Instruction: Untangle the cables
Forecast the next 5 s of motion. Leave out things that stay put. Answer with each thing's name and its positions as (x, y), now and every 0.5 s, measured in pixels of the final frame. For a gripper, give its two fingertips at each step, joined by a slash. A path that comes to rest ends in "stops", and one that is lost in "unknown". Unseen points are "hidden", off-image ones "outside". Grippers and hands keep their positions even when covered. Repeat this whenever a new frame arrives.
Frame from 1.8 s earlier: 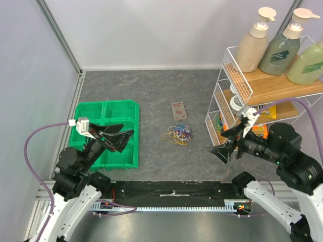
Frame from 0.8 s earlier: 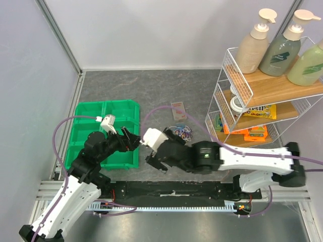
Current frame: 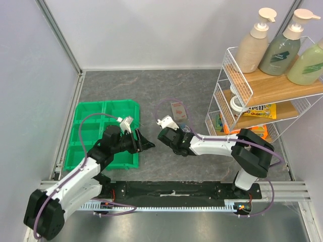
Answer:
yellow cable: hidden (169, 146) (173, 148) (175, 153) (175, 153) (175, 151) (175, 149) hidden (164, 118) (154, 109) (138, 100)
blue cable: (181, 131) hidden (174, 140) (175, 147) hidden hidden hidden hidden hidden hidden hidden
purple cable: (186, 133) hidden hidden (178, 150) (178, 151) (179, 152) (180, 154) hidden hidden hidden hidden
white cable: (181, 134) hidden (174, 143) (174, 148) (175, 148) (177, 146) (178, 145) hidden (173, 146) (172, 144) (173, 142)
red-orange cable: hidden hidden hidden (176, 148) (176, 148) hidden hidden hidden hidden hidden (176, 141)
robot's left gripper: (148, 147)/(154, 145) (158, 149)/(166, 148) (169, 151)/(169, 151) (166, 149)/(168, 149) (164, 149)/(169, 150) (170, 135)/(174, 139) (175, 140)/(176, 143) (170, 138)/(170, 138) (166, 126)/(166, 126) (127, 80)/(127, 80) (129, 76)/(129, 76)
robot's right gripper: (179, 138)/(183, 135) (177, 138)/(177, 138) (178, 139)/(178, 139) (175, 144)/(181, 140) (186, 145)/(188, 143) (179, 144)/(179, 144) (178, 143)/(178, 143) (174, 147)/(183, 139) (168, 143)/(175, 138) (175, 147)/(184, 142) (170, 147)/(183, 137)

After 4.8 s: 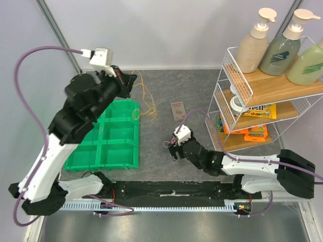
yellow cable: (144, 100) (128, 101) (129, 105) (126, 107) (126, 109) (125, 109) (124, 109) (123, 110) (122, 113) stops
robot's left gripper: (135, 74)/(135, 74) (124, 81)/(124, 81) (121, 84)/(121, 84) (118, 75)/(118, 75) (115, 99)/(115, 99) (108, 106)/(120, 99) (113, 103)/(122, 98) (114, 105)/(114, 105) (110, 115)/(117, 110) (129, 117)/(136, 114) (159, 137)/(165, 138)
robot's right gripper: (169, 147)/(181, 138) (175, 148)/(187, 138) (175, 148)/(187, 138) (174, 149)/(187, 138) (174, 149)/(186, 138) (174, 149)/(186, 139) (175, 150)/(187, 140) (175, 149)/(187, 139) (175, 150)/(187, 140) (177, 148)/(187, 141) (178, 145)/(179, 145)

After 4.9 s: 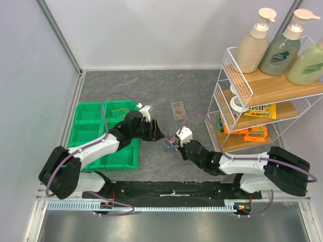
blue cable: (173, 145) (173, 145) (173, 145) (173, 145) (172, 145) (161, 133) (151, 113) (153, 111) stops
purple cable: (177, 146) (177, 146) (177, 146) (177, 146) (177, 146) (172, 144) (169, 140) (154, 151) (152, 145) (153, 142) (153, 151)
white cable: (174, 143) (175, 142) (175, 142) (176, 142) (175, 143) (173, 144) (170, 139) (155, 148) (153, 145) (155, 141) (153, 147)
red-orange cable: (177, 141) (177, 141) (177, 141) (177, 141) (177, 141) (175, 141) (173, 137) (158, 146) (155, 143) (157, 140) (156, 146)
robot's left gripper: (158, 135)/(163, 136) (164, 139)/(170, 140) (164, 138)/(168, 139) (165, 141)/(171, 143) (170, 146)/(171, 146) (157, 125)/(157, 125) (136, 92)/(136, 92) (157, 91)/(157, 91) stops
robot's right gripper: (178, 146)/(179, 146) (178, 144)/(179, 144) (179, 144)/(179, 144) (179, 144)/(179, 144) (179, 144)/(179, 144) (181, 144)/(181, 144) (186, 142)/(186, 141) (170, 145)/(181, 135) (158, 151)/(165, 142) (155, 145)/(163, 138) (157, 142)/(165, 136)

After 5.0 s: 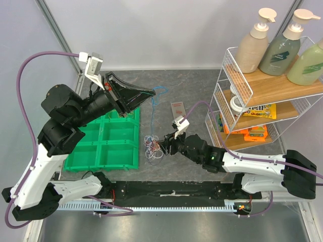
blue cable: (155, 111) (153, 100) (116, 98) (118, 79) (149, 104) (121, 101) (116, 103) (111, 111) (104, 113) (117, 131) (120, 133)
purple cable: (152, 152) (154, 146) (161, 161) (168, 171) stops
white cable: (153, 147) (155, 141) (163, 161) (165, 166) stops
red-orange cable: (155, 147) (162, 141) (162, 157) (164, 163) stops
robot's left gripper: (155, 91)/(155, 91) (147, 79)/(147, 79) (90, 61)/(90, 61) (104, 37)/(104, 37) (137, 78)/(137, 78) (118, 79)/(118, 79) (114, 78)/(114, 78) (104, 85)/(104, 85) (94, 80)/(94, 80) (110, 112)/(110, 112) (119, 127)/(119, 127)
robot's right gripper: (157, 142)/(164, 136) (169, 139)/(169, 139) (192, 140)/(192, 140) (194, 137)/(194, 137) (193, 136)/(193, 136) (192, 135)/(192, 135) (192, 136)/(192, 136) (191, 136)/(191, 136) (191, 137)/(191, 137) (190, 138)/(190, 138) (180, 138)/(180, 138)

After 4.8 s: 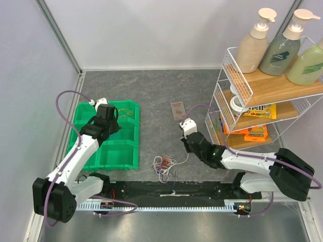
robot's left gripper: (115, 126)/(115, 126) (120, 130)/(126, 127) (109, 129)/(122, 122) (100, 135)/(105, 131) (100, 137)/(101, 136) (104, 133)/(104, 133) (110, 135)/(117, 131) (148, 139)/(154, 139) (159, 159)/(168, 161) (152, 161)/(162, 161) (159, 162)/(159, 162)
robot's right gripper: (185, 139)/(185, 139) (174, 143)/(174, 143) (161, 158)/(167, 150) (159, 160)/(165, 152) (160, 159)/(166, 151) (160, 158)/(167, 150) (161, 156)/(168, 148) (164, 156)/(172, 147) (175, 157)/(184, 148) (176, 159)/(184, 151) (174, 161)/(183, 151)

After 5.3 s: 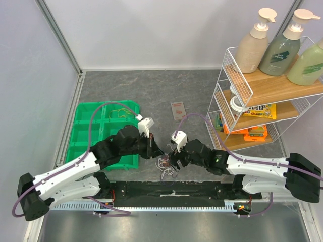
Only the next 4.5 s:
purple cable: (168, 169) (168, 148) (163, 120) (136, 99) (96, 80) (100, 98) (112, 119) (110, 126) (97, 128) (106, 142)
white cable: (166, 164) (170, 154) (182, 149) (189, 150) (187, 151) (186, 151) (185, 152) stops
red-orange cable: (166, 161) (167, 155) hidden (186, 138) (186, 138) (184, 139) (182, 139) stops
robot's left gripper: (164, 153)/(164, 153) (172, 139)/(172, 139) (151, 101)/(151, 101) (128, 83)/(128, 83) (89, 64)/(89, 64) (92, 79)/(92, 79) (101, 108)/(101, 108) (93, 113)/(93, 113) (80, 110)/(80, 110) (111, 123)/(111, 123)
robot's right gripper: (168, 162)/(177, 150) (163, 151)/(173, 144) (188, 142)/(191, 141) (194, 144)/(198, 143) (190, 146)/(200, 143) (186, 146)/(198, 143) stops

